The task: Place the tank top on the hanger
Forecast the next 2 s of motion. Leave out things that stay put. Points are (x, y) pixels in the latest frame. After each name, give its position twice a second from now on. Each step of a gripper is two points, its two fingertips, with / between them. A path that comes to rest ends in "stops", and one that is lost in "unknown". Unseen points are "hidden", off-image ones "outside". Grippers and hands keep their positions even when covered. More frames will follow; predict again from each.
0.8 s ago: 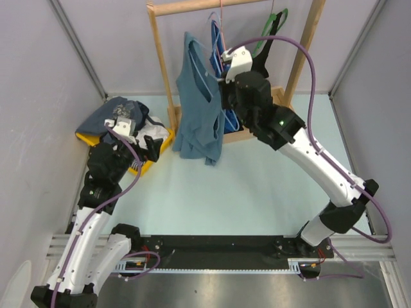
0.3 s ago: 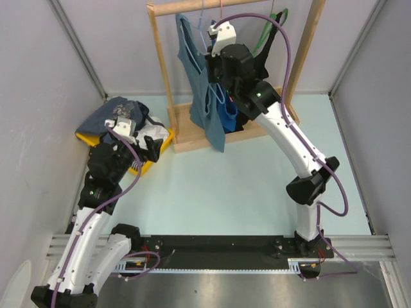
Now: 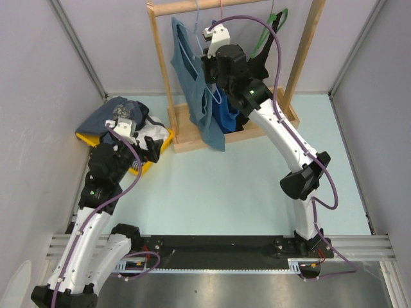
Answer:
robot's right gripper: (204, 65)/(204, 65) (198, 69)/(205, 67) (190, 87)/(213, 74) (246, 129)/(268, 122) (282, 140)/(300, 144)

